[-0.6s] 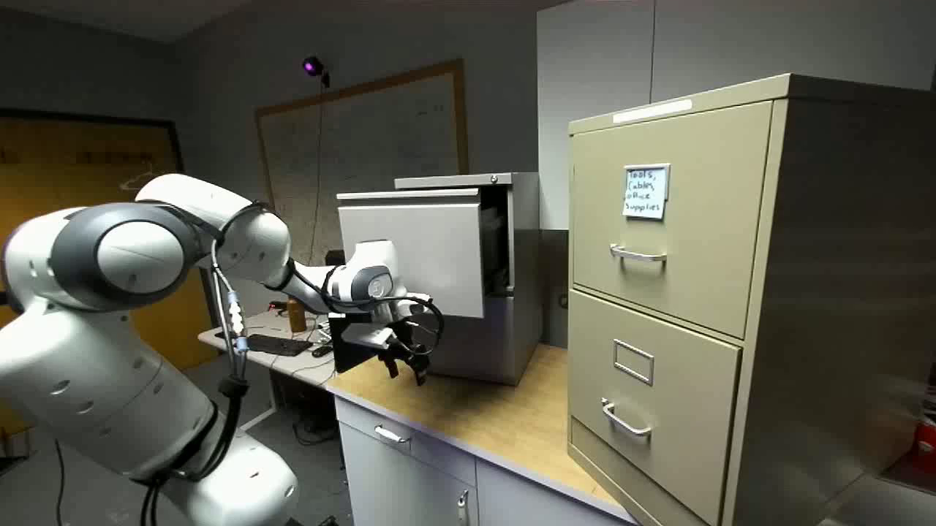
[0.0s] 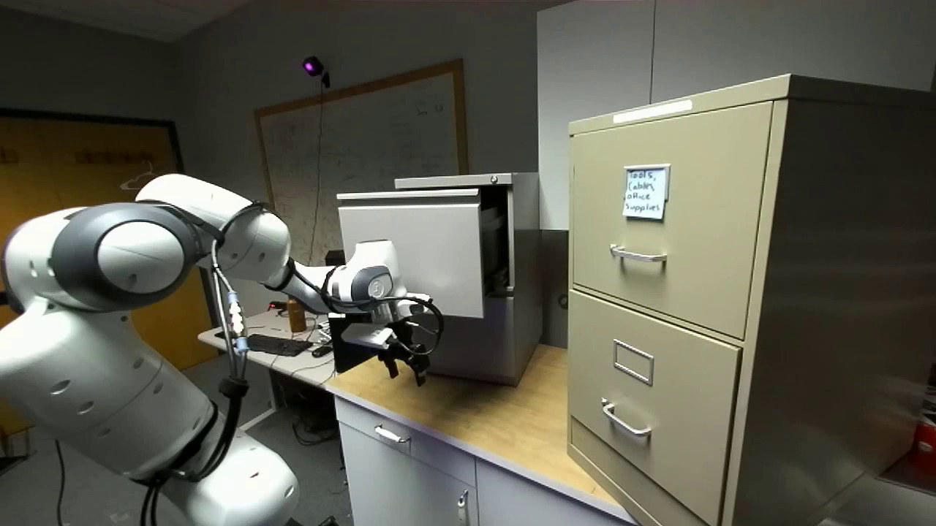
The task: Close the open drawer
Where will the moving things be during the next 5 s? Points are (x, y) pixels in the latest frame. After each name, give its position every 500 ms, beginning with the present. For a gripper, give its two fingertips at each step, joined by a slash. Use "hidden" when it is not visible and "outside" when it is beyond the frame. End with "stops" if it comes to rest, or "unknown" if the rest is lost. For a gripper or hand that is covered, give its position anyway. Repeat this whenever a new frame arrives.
grey cabinet drawer: (421, 253) (421, 253) (421, 253) (421, 253) (421, 253) (422, 253) (424, 252) (425, 250) (429, 249) (438, 244) (446, 240)
gripper: (421, 382)/(396, 375) (421, 382)/(396, 375) (422, 381)/(397, 374) (425, 354)/(401, 348) (424, 316)/(404, 311) (426, 283)/(421, 281) (425, 277)/(424, 276) (415, 268)/(413, 267) (409, 265)/(408, 264) (424, 258)/(423, 257) (430, 255)/(429, 254)

